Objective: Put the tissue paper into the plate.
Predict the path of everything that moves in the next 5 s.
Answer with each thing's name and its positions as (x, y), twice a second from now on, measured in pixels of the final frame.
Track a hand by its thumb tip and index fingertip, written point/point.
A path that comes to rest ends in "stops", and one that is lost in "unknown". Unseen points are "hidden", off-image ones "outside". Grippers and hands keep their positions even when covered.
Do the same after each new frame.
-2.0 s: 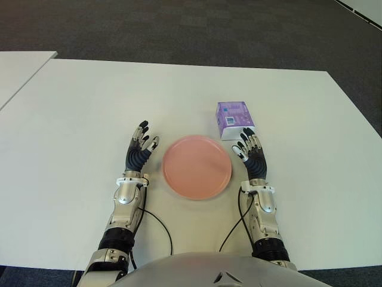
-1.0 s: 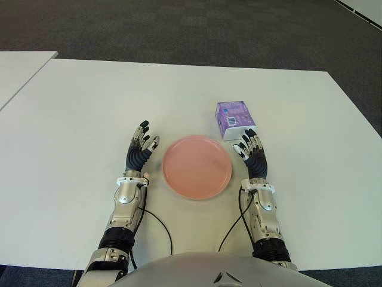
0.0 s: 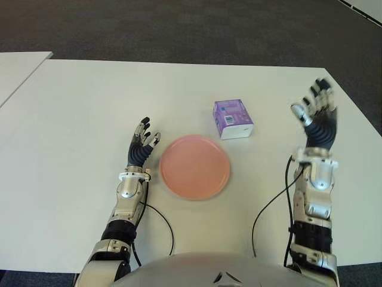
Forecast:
left robot hand: (159, 134)/(147, 118) (161, 132)/(150, 117) (160, 131)/(149, 116) (160, 129)/(149, 115) (159, 128)/(148, 114) stops
right robot hand: (293, 106)/(323, 80) (316, 44)/(367, 7) (280, 33)/(321, 0) (247, 52)/(271, 15) (239, 83)/(251, 51) (231, 114)/(232, 88) (233, 121)/(231, 97) (235, 123)/(233, 99) (235, 124)/(233, 99) (232, 125)/(228, 99) (230, 124)/(223, 96)

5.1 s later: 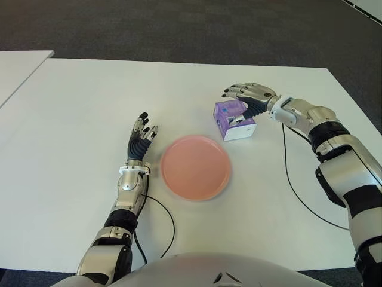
right robot hand: (230, 124)/(223, 96) (230, 126)/(221, 96) (232, 131)/(222, 103) (235, 138)/(225, 112) (232, 140)/(224, 113) (231, 138)/(224, 112) (231, 137)/(225, 111) (230, 137)/(224, 110) (225, 140)/(221, 112) (224, 140)/(223, 112) (222, 139)/(224, 112)

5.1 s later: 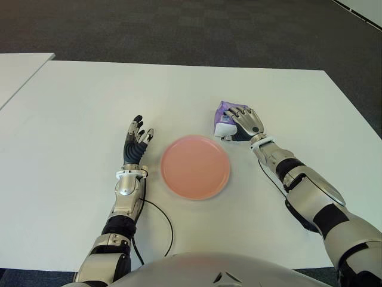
purple tissue pack: (231, 121) (231, 121) (231, 122) (230, 124) (231, 122) (235, 117) (239, 111) (236, 99) (233, 84) (221, 103) (208, 128)
right robot hand: (221, 139)/(224, 112) (222, 134)/(227, 110) (219, 132)/(228, 110) (218, 136)/(226, 112) (218, 135)/(227, 111) (221, 128)/(232, 104) (224, 120)/(236, 96) (220, 108)/(234, 84) (217, 98)/(232, 69) (206, 120)/(216, 91) (195, 149)/(197, 118)

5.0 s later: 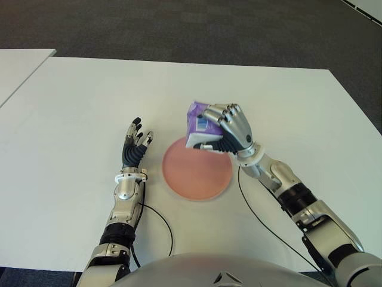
purple tissue pack: (208, 126) (201, 160) (200, 161) (200, 160) (201, 162) (203, 165) stops
right robot hand: (195, 146)/(198, 116) (193, 181)/(186, 151) (193, 182)/(185, 153) (193, 180)/(186, 152) (193, 185)/(181, 150) (197, 190)/(178, 149) (198, 187)/(179, 147) (204, 175)/(183, 127) (223, 143)/(207, 83) (269, 99)/(276, 44) (297, 88)/(313, 51)

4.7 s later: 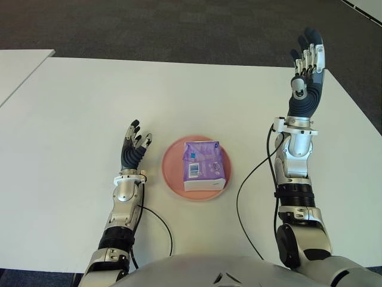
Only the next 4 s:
right robot hand: (297, 80)/(314, 30) (297, 94)/(312, 64) (277, 124)/(291, 110) (266, 131)/(279, 117) (257, 137)/(269, 122) (253, 141)/(267, 126) (249, 145)/(263, 130) (246, 147)/(260, 131) (243, 150)/(257, 132)

